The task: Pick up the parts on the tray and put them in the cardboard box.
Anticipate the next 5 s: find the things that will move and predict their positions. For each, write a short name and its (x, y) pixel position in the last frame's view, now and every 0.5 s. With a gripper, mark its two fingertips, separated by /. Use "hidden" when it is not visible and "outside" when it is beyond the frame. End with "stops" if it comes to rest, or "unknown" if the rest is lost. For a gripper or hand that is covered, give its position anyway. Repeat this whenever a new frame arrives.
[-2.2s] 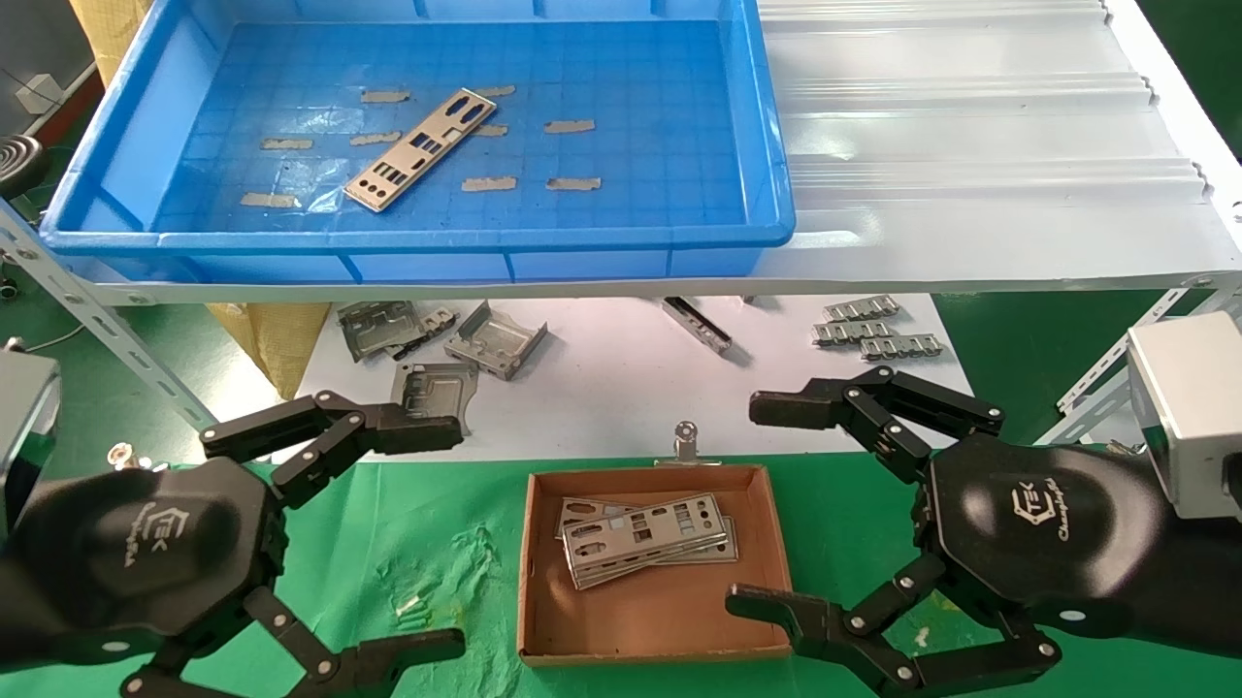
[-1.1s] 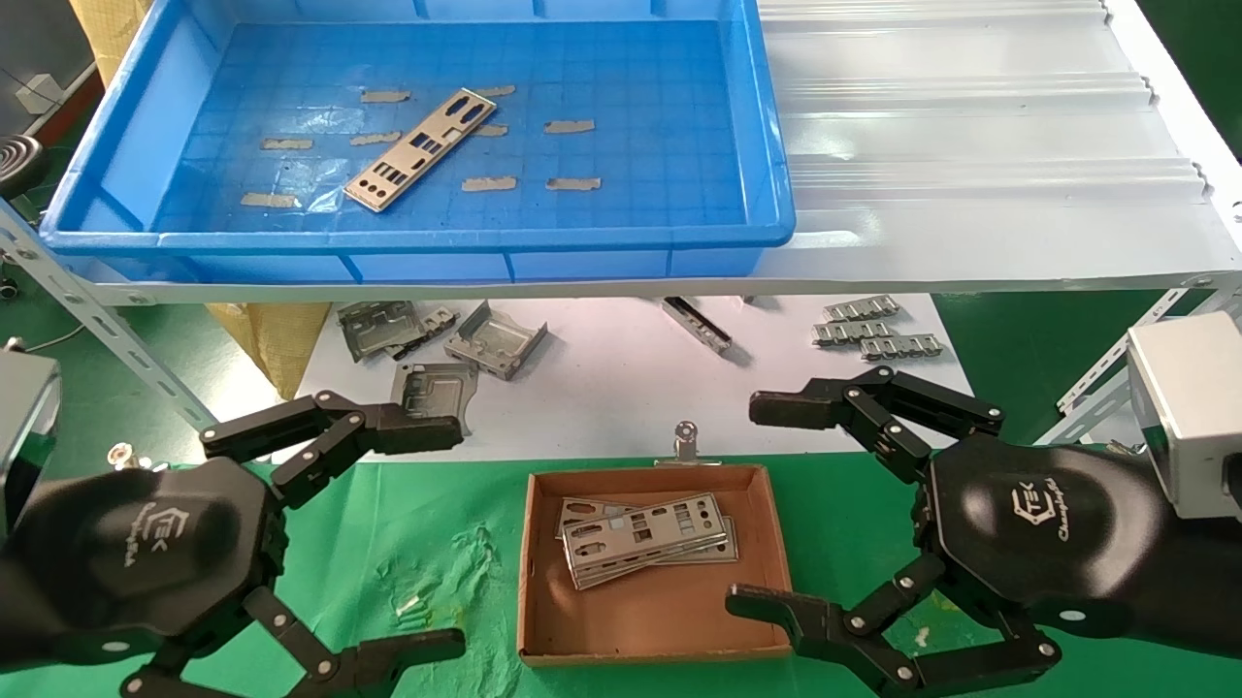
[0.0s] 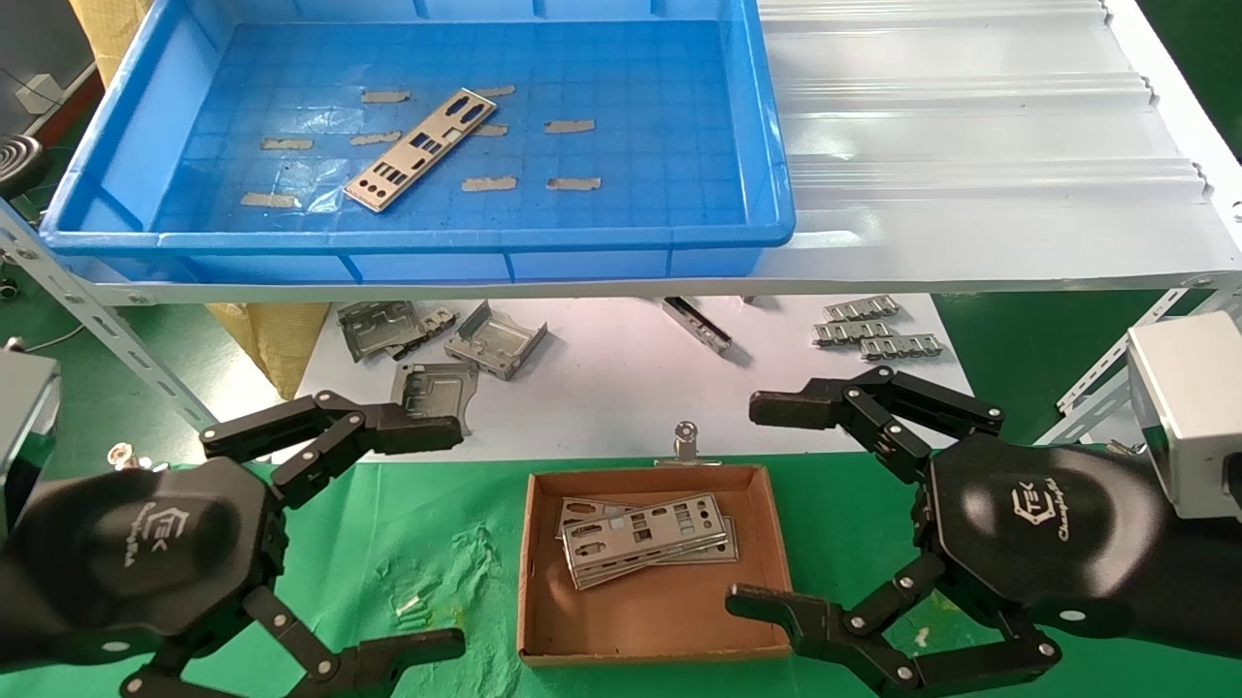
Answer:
robot's left gripper: (455, 619)/(450, 449) (455, 619)/(450, 449) (455, 619)/(451, 449) (470, 451)/(450, 315) (511, 156)/(462, 91) (493, 152)/(440, 103) (480, 173)/(427, 124) (479, 183)/(426, 134) (475, 181)/(424, 139) (471, 182)/(437, 154) (467, 171)/(448, 156)
robot's right gripper: (792, 580)/(796, 429) (789, 576)/(794, 432) (774, 551)/(780, 446) (763, 516)/(766, 473) (762, 498)/(762, 488) (762, 497)/(762, 490) (762, 497)/(762, 490) (762, 497)/(762, 490) (762, 497)/(762, 490) (762, 497)/(762, 489) (762, 512)/(765, 476)

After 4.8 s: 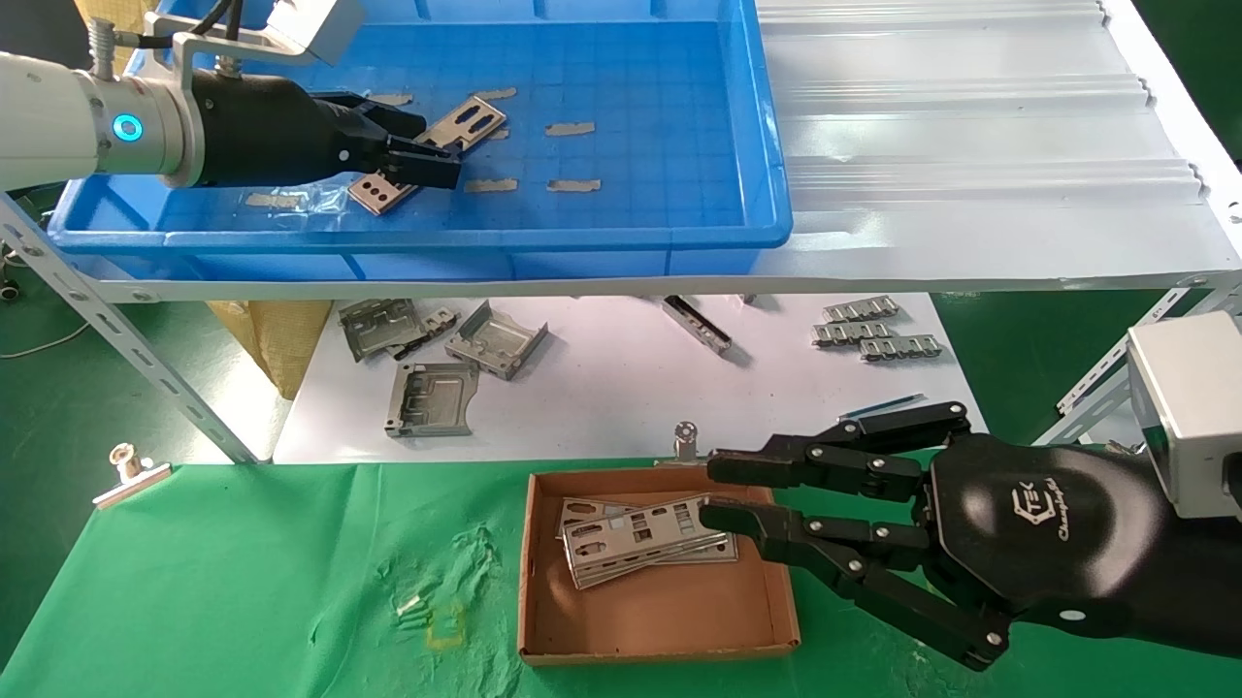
perforated metal I/O plate: (429, 155) (461, 147) (493, 138) (532, 180) (599, 403) (650, 531) stops
robot's left gripper: (467, 177)/(444, 159) (480, 149)/(461, 134) (517, 98)/(499, 79) (578, 166)/(567, 136) (634, 417)/(634, 378) (678, 537)/(676, 505) (679, 544)/(675, 515) (674, 537)/(668, 492) (672, 567)/(659, 485) (661, 568)/(646, 471) (623, 542)/(606, 441)
robot's right gripper: (762, 503)/(763, 484) (766, 531)/(771, 461) (782, 565)/(787, 438) (792, 579)/(796, 430) stops

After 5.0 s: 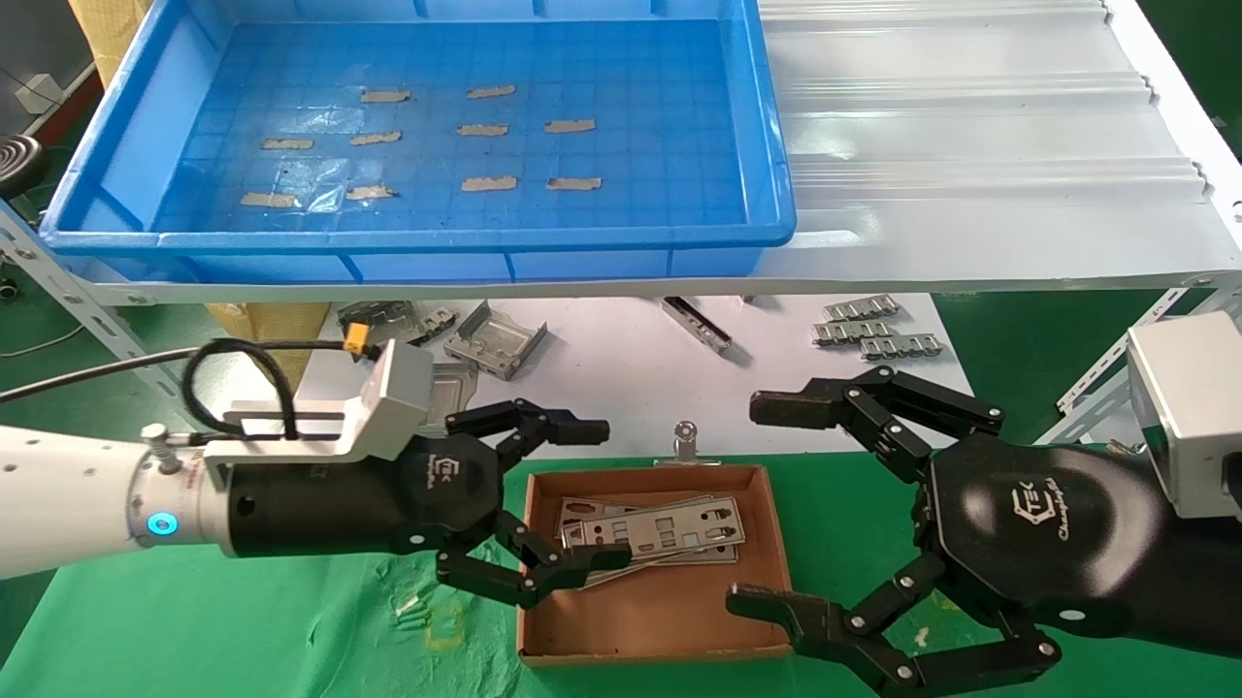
robot's left gripper: (623, 542)/(606, 441) (568, 530)/(551, 419) (508, 550)/(494, 418) (457, 617)/(453, 448) stops

